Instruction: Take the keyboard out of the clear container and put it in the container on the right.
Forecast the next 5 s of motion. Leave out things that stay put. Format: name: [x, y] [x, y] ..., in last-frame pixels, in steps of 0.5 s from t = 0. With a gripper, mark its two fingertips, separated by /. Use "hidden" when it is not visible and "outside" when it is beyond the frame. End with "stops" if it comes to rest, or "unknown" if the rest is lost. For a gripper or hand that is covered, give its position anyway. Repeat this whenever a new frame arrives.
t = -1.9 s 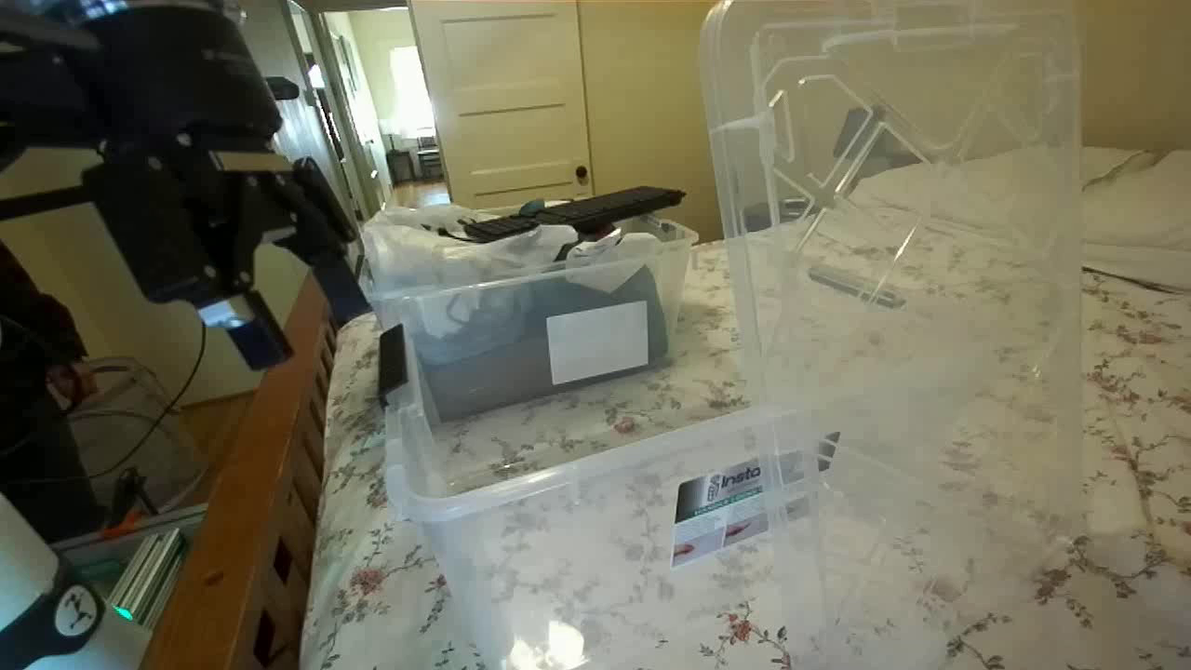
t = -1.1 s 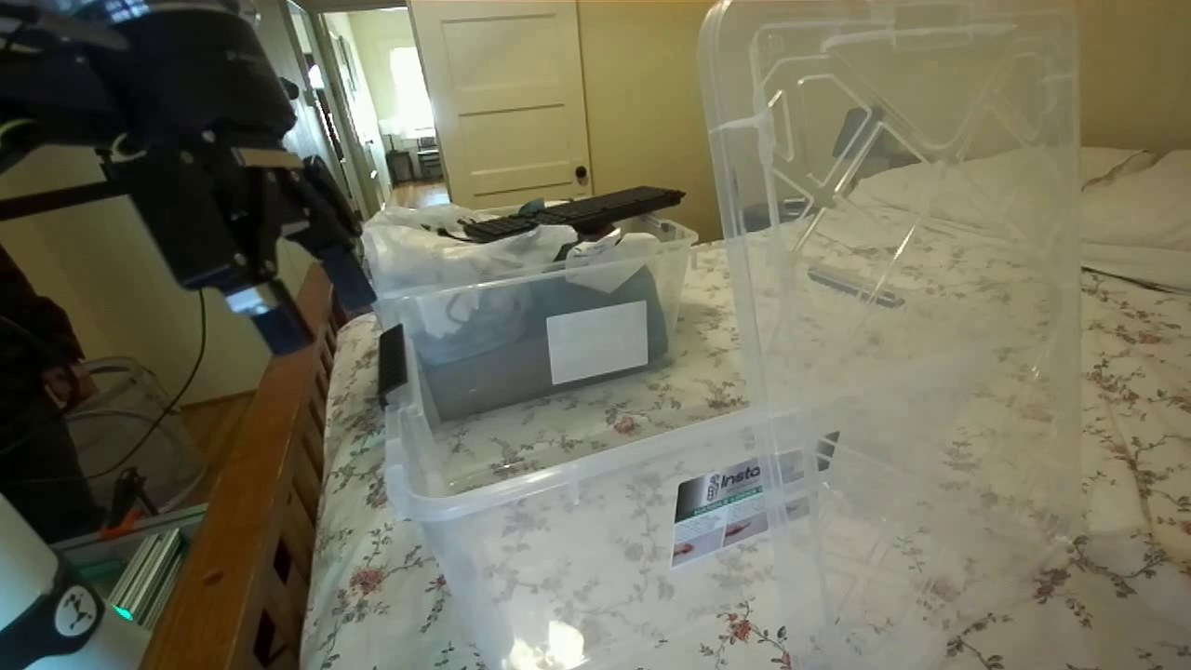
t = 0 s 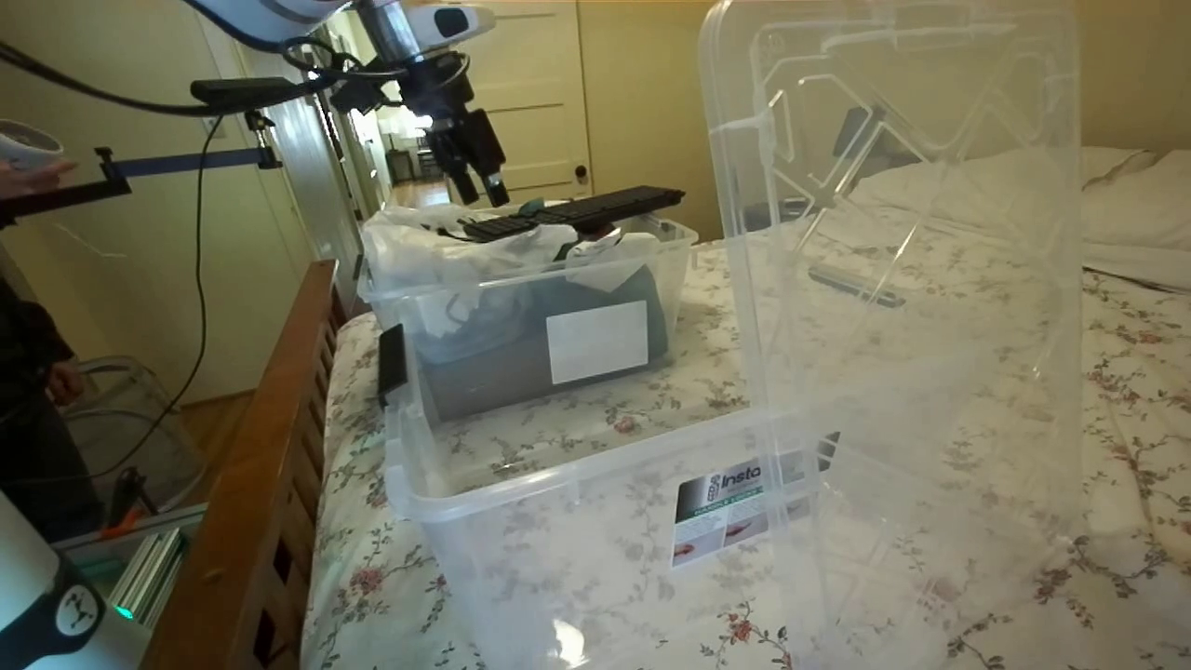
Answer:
black keyboard: [573, 214] [573, 214] [573, 214] [573, 214] [573, 214] [567, 208] [558, 197] [548, 187] [531, 143] [543, 100] [570, 56]
gripper: [503, 205]/[476, 203] [521, 197]/[493, 193] [537, 212]/[509, 199] [573, 215]/[546, 190] [583, 234]/[556, 207] [557, 231]/[534, 200] [541, 217]/[531, 202] [538, 194]/[531, 183] [543, 127]/[534, 119] [562, 64]/[551, 59] outside

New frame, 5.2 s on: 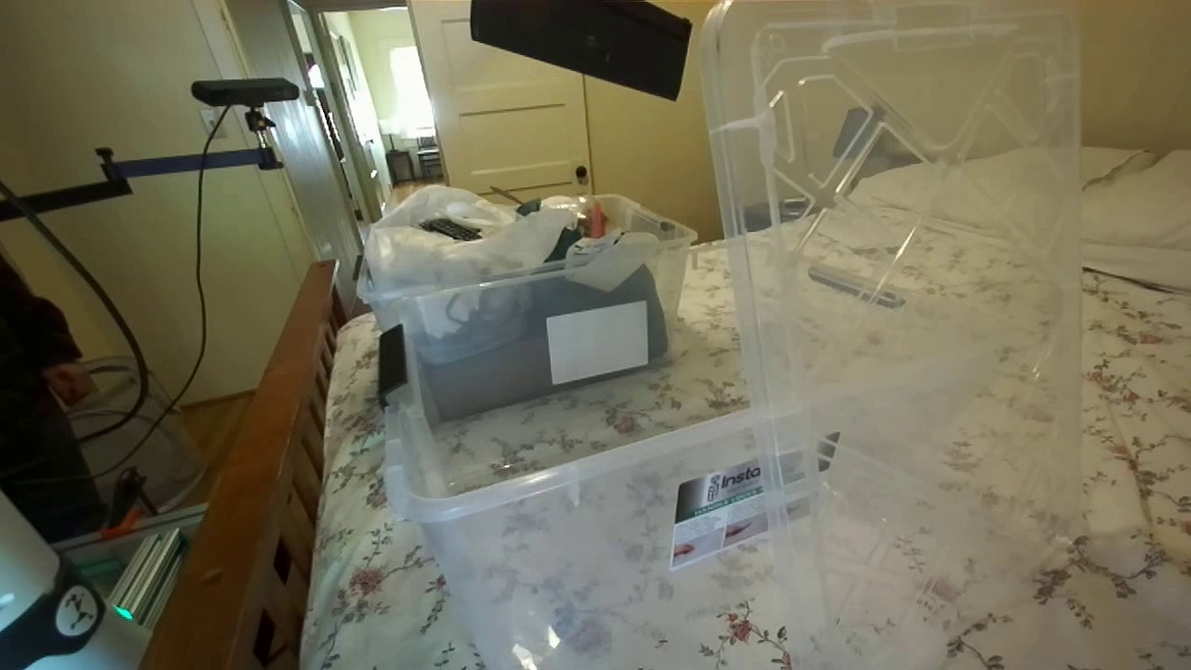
black keyboard: [581, 39] [601, 45] [677, 26] [643, 97] [608, 168] [586, 226] [608, 231] [594, 259] [597, 320] [600, 380] [599, 439]
clear plastic container with brand label: [670, 480] [670, 480] [670, 480] [670, 480] [670, 480] [670, 478] [672, 471] [669, 475] [659, 477] [649, 479] [632, 482]
clear plastic lid: [904, 316] [904, 316] [904, 316] [904, 316] [904, 316] [904, 316] [905, 317] [905, 319] [894, 326] [882, 333] [870, 343]
gripper: outside outside outside outside [582, 105]/[578, 107] [617, 181]/[612, 177] [629, 192]/[623, 185] [622, 214]/[613, 209] [610, 264]/[602, 257] [587, 346]/[582, 337] [574, 415]/[573, 404]

